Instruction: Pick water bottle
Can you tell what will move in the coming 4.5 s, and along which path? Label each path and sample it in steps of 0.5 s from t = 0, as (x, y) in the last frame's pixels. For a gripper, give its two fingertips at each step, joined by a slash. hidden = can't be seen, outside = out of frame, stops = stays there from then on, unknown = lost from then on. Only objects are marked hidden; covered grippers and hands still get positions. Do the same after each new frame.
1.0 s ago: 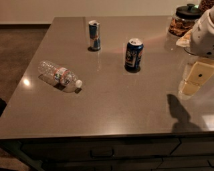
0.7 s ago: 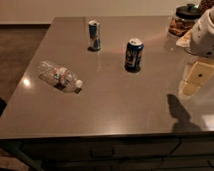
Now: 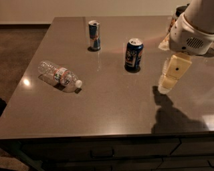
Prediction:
clear plastic water bottle: (59, 74) (59, 74) (59, 74) (59, 74) (59, 74) (59, 74) (59, 74) (59, 74) (58, 75) (76, 60)
robot gripper: (163, 92)/(159, 47) (132, 93)/(138, 51) (103, 95)/(121, 54) (86, 94)/(106, 55) (69, 92)/(91, 54) (54, 92)/(76, 55) (46, 94)/(66, 58) (44, 93)/(60, 62) (51, 86)/(58, 71) (70, 69)/(77, 56)

